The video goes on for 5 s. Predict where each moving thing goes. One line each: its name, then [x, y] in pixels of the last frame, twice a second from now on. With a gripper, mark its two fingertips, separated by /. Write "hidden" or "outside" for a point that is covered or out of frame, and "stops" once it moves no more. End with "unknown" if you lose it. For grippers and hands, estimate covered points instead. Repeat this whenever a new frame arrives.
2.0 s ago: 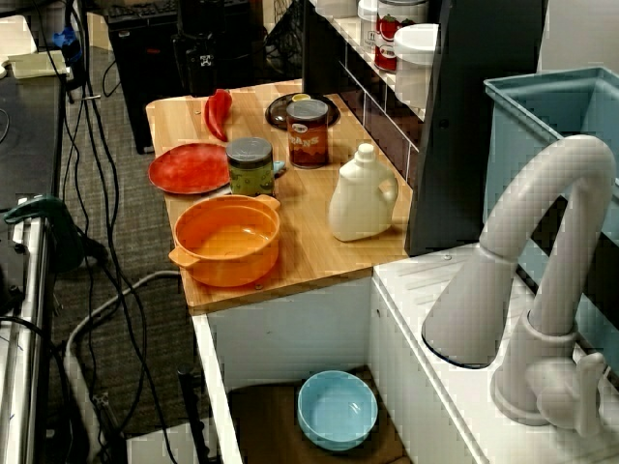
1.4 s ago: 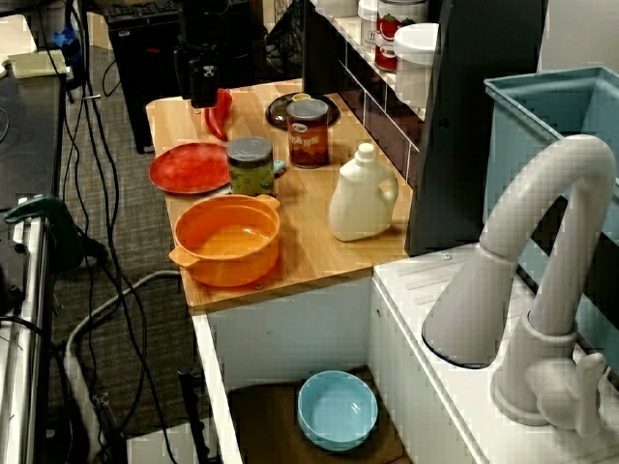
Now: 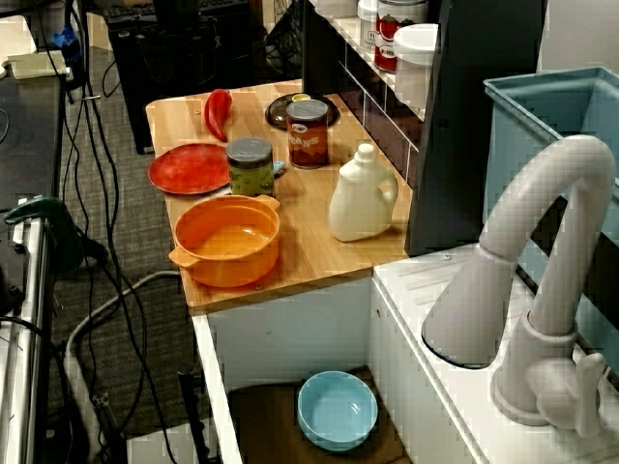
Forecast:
black robot gripper: [158, 74]/[194, 81] [174, 81]/[214, 83] [190, 87]/[234, 84] [188, 85]/[231, 83] [190, 93]/[233, 90] [189, 109]/[229, 109] [187, 111]/[225, 113] [190, 110]/[229, 111] [199, 113]/[238, 115] [207, 116]/[243, 118] [208, 107]/[236, 110]

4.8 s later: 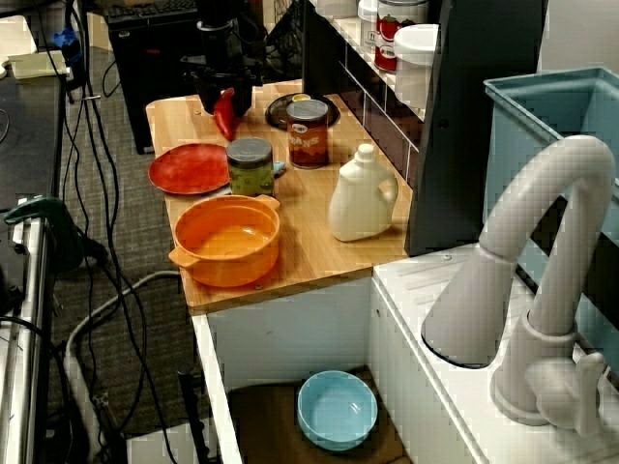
red chili pepper: [225, 112] [213, 100] [201, 88] [178, 114] [161, 146] [170, 159] [187, 165] stops
black robot gripper: [212, 113]/[240, 115] [201, 99]/[229, 102] [191, 85]/[219, 89] [173, 108]/[200, 115] [157, 136]/[185, 146] [166, 149]/[193, 159] [177, 152]/[211, 163] [185, 137]/[218, 146] [196, 122]/[225, 132] [205, 111]/[230, 121] [206, 101]/[227, 113]

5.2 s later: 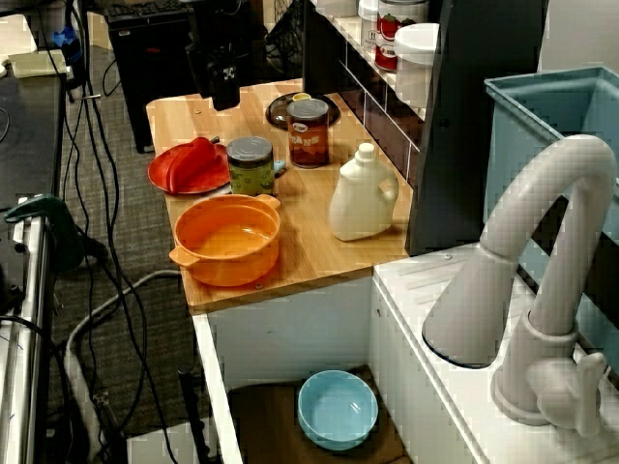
orange can of beans: [308, 133] [308, 133] [308, 133] [308, 133] [308, 133] [308, 133] [308, 133] [310, 137] [312, 143] [317, 151] [318, 153]
black robot gripper: [207, 97]/[226, 108] [205, 80]/[224, 90] [227, 86]/[244, 97] [242, 93]/[261, 105] [253, 101]/[276, 114] [265, 105]/[286, 117] [268, 104]/[288, 116] [265, 121]/[287, 131] [262, 133]/[285, 144] [256, 150]/[281, 162] [251, 149]/[276, 160]

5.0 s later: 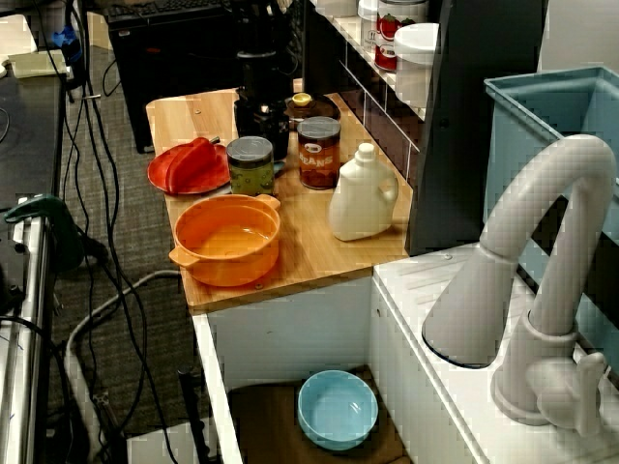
black robot gripper: [251, 149]/[276, 160] [243, 130]/[268, 139] [243, 127]/[267, 136] [256, 110]/[278, 119] [265, 113]/[281, 119] [275, 126]/[284, 130] [284, 140]/[292, 144] [284, 148]/[291, 151] [276, 153]/[283, 156] [266, 138]/[274, 141] [253, 134]/[261, 137]

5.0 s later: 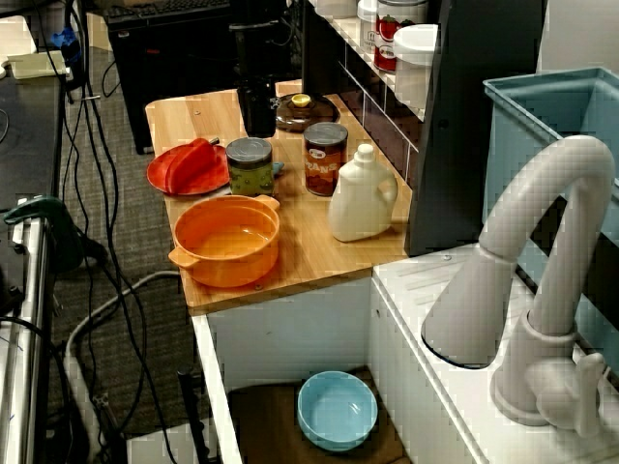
green can: [251, 170] [251, 170] [251, 170] [251, 170] [251, 171] [259, 176] [267, 181] [275, 182] [284, 186] [286, 187] [291, 188]
black robot gripper: [253, 134]/[261, 137] [238, 136]/[246, 139] [223, 137]/[231, 140] [220, 150]/[228, 153] [215, 167]/[222, 170] [221, 175]/[228, 178] [226, 183]/[234, 186] [232, 186]/[240, 189] [238, 195]/[247, 198] [237, 196]/[248, 200] [226, 190]/[252, 198]

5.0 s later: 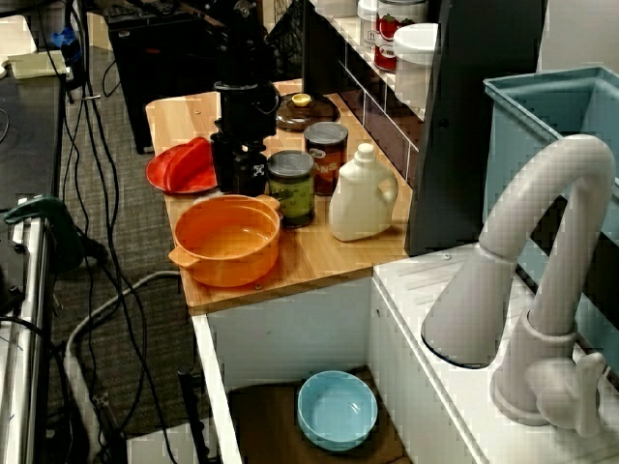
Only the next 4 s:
black robot gripper: [226, 190]/[252, 198] [225, 186]/[250, 194] [216, 165]/[239, 174] [203, 146]/[223, 155] [173, 132]/[194, 140] [158, 133]/[180, 141] [165, 148]/[188, 157] [159, 148]/[180, 158] [153, 145]/[175, 155]

